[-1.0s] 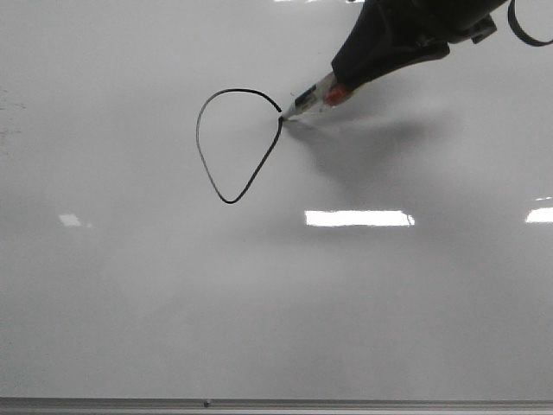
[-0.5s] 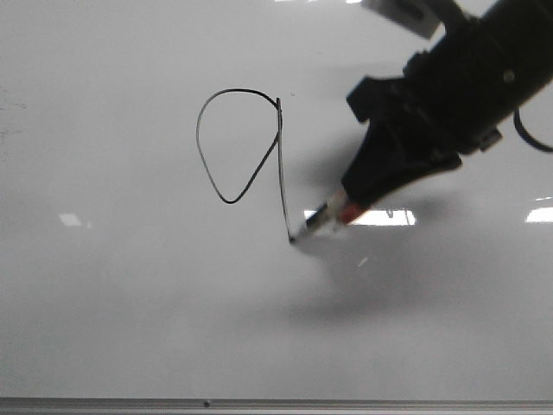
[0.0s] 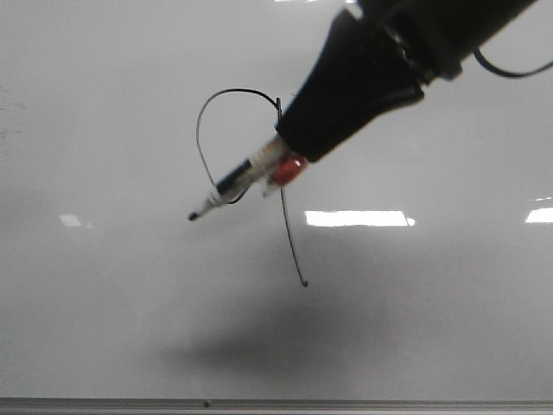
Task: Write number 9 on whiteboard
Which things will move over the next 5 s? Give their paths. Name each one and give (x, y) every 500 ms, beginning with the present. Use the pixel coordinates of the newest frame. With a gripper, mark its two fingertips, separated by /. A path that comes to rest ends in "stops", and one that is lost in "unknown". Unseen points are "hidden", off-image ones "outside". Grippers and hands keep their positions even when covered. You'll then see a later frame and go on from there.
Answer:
black-tipped marker with taped red piece: (268, 158) (176, 103) (83, 47) (45, 28) (47, 28) (14, 25) hidden hidden hidden hidden hidden
right gripper: (294, 145)/(299, 138) (230, 91)/(219, 81) (167, 37)/(139, 24) (140, 19)/(105, 3) outside outside outside outside outside outside outside
left gripper: outside outside (41, 88)/(12, 43) (40, 92)/(9, 47) (41, 93)/(12, 47) (16, 79)/(2, 58) outside outside outside (10, 149)/(3, 138) outside

